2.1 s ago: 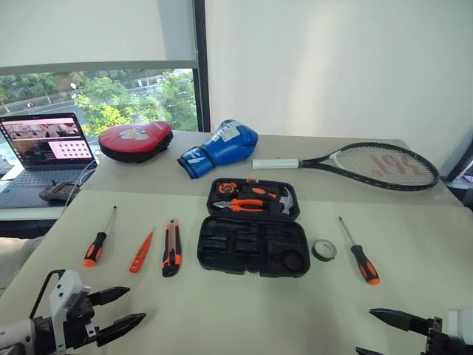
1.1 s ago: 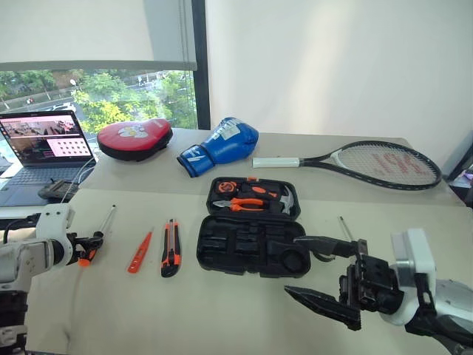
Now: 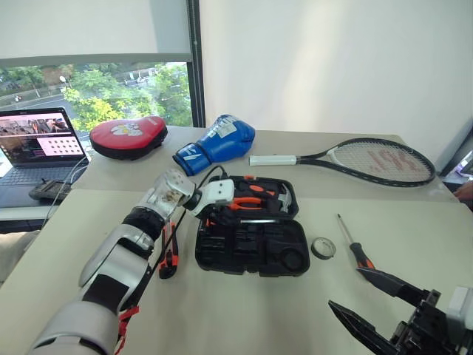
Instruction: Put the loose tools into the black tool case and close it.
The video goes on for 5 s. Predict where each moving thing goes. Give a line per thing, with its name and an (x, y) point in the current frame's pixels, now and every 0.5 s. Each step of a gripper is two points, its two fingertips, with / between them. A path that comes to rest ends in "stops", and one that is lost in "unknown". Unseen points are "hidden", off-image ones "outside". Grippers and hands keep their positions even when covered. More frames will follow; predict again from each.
black tool case: (251, 228) (249, 225) (248, 224) (247, 226) (246, 227) (246, 227) (245, 226) (243, 226) stops
black and orange screwdriver: (235, 221) (230, 221) (233, 218) (232, 221) (230, 223) (229, 223) (228, 223) (226, 222) stops
black and orange screwdriver: (359, 253) (360, 253) (361, 254) (360, 255) (358, 256) (338, 249) (303, 238) (267, 226) (253, 228) (251, 229) (255, 231)
left gripper: (232, 217)/(231, 226) (232, 218)/(229, 230) (234, 215)/(226, 234) (237, 217)/(227, 242) (240, 218)/(238, 243) (230, 224)/(234, 249) (210, 236)/(214, 265) (190, 248)/(195, 280) (180, 247)/(187, 281) (182, 245)/(191, 278) (182, 246)/(192, 279)
right gripper: (356, 269)/(328, 301) (358, 271)/(327, 304) (356, 268)/(324, 302) (357, 258)/(323, 288) (366, 243)/(332, 258) (350, 235)/(323, 243) (314, 231)/(297, 238) (279, 226)/(271, 233) (265, 226)/(261, 233) (264, 226)/(261, 234) (267, 227)/(264, 236)

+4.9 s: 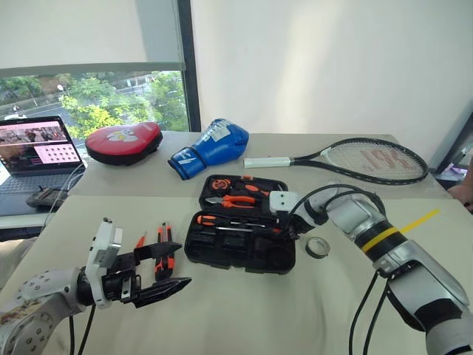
black and orange screwdriver: (255, 231) (253, 231) (254, 236) (253, 239) (255, 242) (252, 240) (252, 238) (257, 238) (256, 239) (256, 241) (257, 244)
orange voltage tester pen: (135, 254) (132, 254) (132, 254) (132, 256) (135, 258) (129, 261) (135, 245) (177, 225) (220, 236) (218, 239) (219, 243)
left gripper: (183, 246)/(191, 279) (182, 246)/(193, 278) (182, 240)/(194, 271) (176, 237)/(192, 264) (168, 234)/(187, 257) (131, 254)/(154, 253) (131, 244)/(147, 239) (176, 223)/(181, 225) (219, 234)/(218, 241) (217, 235)/(215, 244) (218, 238)/(215, 247)
right gripper: (268, 227)/(265, 236) (265, 226)/(262, 237) (266, 216)/(263, 223) (264, 227)/(261, 235) (263, 236)/(260, 247) (261, 222)/(251, 247) (274, 217)/(260, 247) (288, 223)/(270, 251) (298, 230)/(279, 258) (308, 232)/(287, 260) (313, 232)/(292, 260)

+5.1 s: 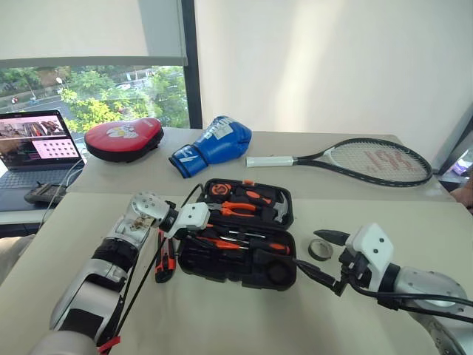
black tool case: (240, 235) (241, 236) (242, 236) (243, 236) (242, 236) (242, 236) (241, 237) (242, 237) (244, 237) (251, 233) (253, 225)
black and orange screwdriver: (224, 230) (225, 232) (226, 232) (227, 232) (226, 232) (225, 233) (224, 233) (225, 233) (226, 234) (234, 229) (237, 220)
black and orange screwdriver: (257, 244) (258, 245) (259, 245) (259, 245) (259, 245) (258, 245) (257, 246) (258, 246) (259, 246) (266, 242) (264, 233)
orange voltage tester pen: (220, 243) (217, 247) (217, 246) (217, 244) (217, 245) (216, 246) (216, 246) (217, 246) (219, 246) (227, 240) (228, 231)
orange and black utility knife: (164, 254) (166, 253) (168, 252) (169, 251) (168, 252) (167, 253) (166, 253) (167, 253) (169, 253) hidden (177, 248)
left gripper: (218, 238)/(216, 247) (215, 238)/(212, 252) (213, 237)/(210, 254) (213, 234)/(209, 257) (215, 238)/(213, 254) (218, 242)/(216, 251) (220, 246)/(220, 249) (217, 247)/(216, 251) (214, 249)/(213, 252) (218, 239)/(218, 242) (212, 223)/(212, 238)
right gripper: (313, 232)/(293, 260) (302, 238)/(283, 270) (298, 242)/(282, 277) (299, 246)/(284, 282) (297, 245)/(281, 280) (294, 244)/(278, 279) (293, 245)/(276, 278) stops

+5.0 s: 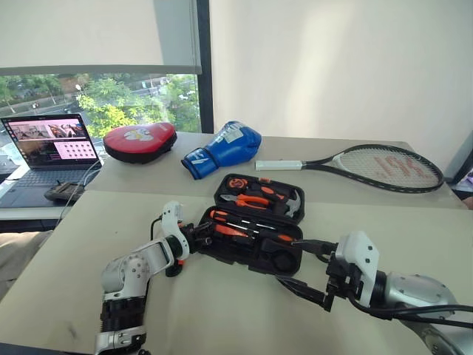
orange and black utility knife: (177, 248) (174, 249) (172, 251) (171, 253) hidden hidden (166, 246) (179, 228) (208, 235) (232, 241) (233, 242)
left gripper: (212, 223)/(212, 238) (218, 220)/(217, 233) (222, 218)/(222, 233) (225, 217)/(226, 239) (221, 221)/(223, 241) (195, 233)/(203, 243) (170, 244)/(183, 245) (172, 230)/(185, 231) (203, 230)/(206, 242) (228, 231)/(223, 250) (230, 226)/(225, 242)
right gripper: (291, 243)/(275, 277) (292, 242)/(275, 275) (291, 242)/(275, 275) (290, 243)/(273, 277) (291, 244)/(275, 277) (293, 241)/(278, 274) (295, 238)/(280, 272) (302, 242)/(285, 274) (314, 251)/(295, 284) (325, 259)/(304, 291) (327, 259)/(305, 291)

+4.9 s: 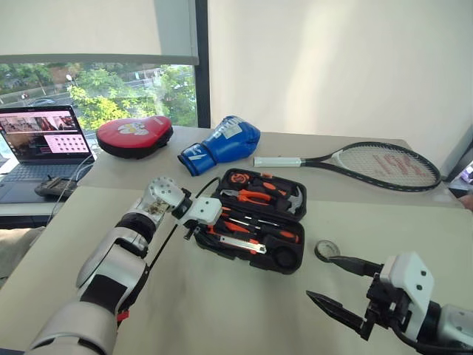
black tool case: (251, 222) (251, 222) (251, 223) (250, 224) (247, 224) (247, 224) (247, 224) (248, 223) (248, 223) (245, 224) (246, 234)
black and orange screwdriver: (239, 217) (239, 217) (238, 218) (237, 220) (235, 219) (234, 219) (235, 219) (236, 218) (235, 218) (232, 218) (231, 228)
black and orange screwdriver: (267, 231) (267, 231) (266, 231) (265, 233) (263, 233) (262, 232) (263, 232) (264, 231) (263, 231) (261, 232) (262, 242)
orange voltage tester pen: (228, 226) (228, 226) (227, 226) (226, 229) (224, 229) (223, 229) (224, 228) (225, 228) (224, 228) (221, 228) (221, 240)
orange and black utility knife: (233, 241) (232, 243) (232, 244) (231, 247) (229, 246) (228, 246) (229, 246) (230, 246) (229, 246) (227, 246) (227, 260)
roll of black tape: (326, 251) (326, 251) (324, 251) (323, 252) (321, 250) (322, 250) (303, 249) (283, 256) (280, 257) (278, 257) (282, 269)
left gripper: (228, 234)/(222, 249) (238, 195)/(239, 215) (249, 235)/(247, 238) (248, 237)/(247, 241) (222, 246)/(231, 271) (214, 248)/(227, 276) (211, 246)/(225, 274) (209, 242)/(222, 270) (204, 232)/(219, 250) (191, 216)/(204, 206) (190, 230)/(202, 225)
right gripper: (328, 259)/(306, 291) (324, 259)/(302, 291) (327, 250)/(302, 276) (330, 244)/(305, 263) (330, 240)/(310, 260) (326, 242)/(313, 257) (309, 245)/(297, 256) (288, 252)/(279, 263) (290, 243)/(278, 257) (303, 213)/(284, 227) (304, 224)/(289, 237)

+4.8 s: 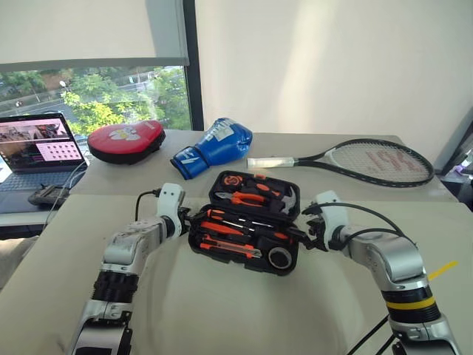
black tool case: (246, 224) (246, 248) (244, 257) (242, 258) (243, 261) (249, 267) (253, 277) (244, 280) (245, 272) (242, 265) (231, 251)
black and orange screwdriver: (233, 219) (229, 242) (226, 252) (225, 254) (225, 255) (228, 258) (231, 260) hidden hidden hidden hidden
black and orange screwdriver: (262, 232) (263, 257) (262, 266) (260, 267) (262, 269) (266, 270) (269, 271) hidden hidden hidden hidden
orange voltage tester pen: (222, 229) (219, 258) (217, 269) (216, 271) (217, 273) (220, 275) (223, 277) hidden hidden hidden hidden
orange and black utility knife: (228, 246) (226, 280) (225, 292) (223, 294) (224, 297) (229, 299) (233, 300) hidden hidden hidden hidden
roll of black tape: (279, 257) (286, 286) (287, 296) (286, 298) (288, 300) (294, 300) (298, 301) hidden hidden hidden hidden
left gripper: (193, 219)/(206, 212) (186, 246)/(195, 243) (181, 229)/(195, 231) (190, 214)/(202, 220) (195, 221)/(202, 228) (191, 232)/(196, 238) (176, 254)/(178, 267) (178, 245)/(179, 259) (214, 223)/(215, 227) (227, 233)/(228, 244) (231, 242)/(231, 260)
right gripper: (302, 212)/(285, 230) (308, 242)/(295, 248) (309, 237)/(295, 243) (301, 227)/(288, 234) (301, 232)/(289, 243) (316, 241)/(301, 266) (338, 270)/(322, 304) (325, 303)/(318, 318) (301, 258)/(298, 263) (295, 245)/(286, 255) (287, 248)/(271, 259)

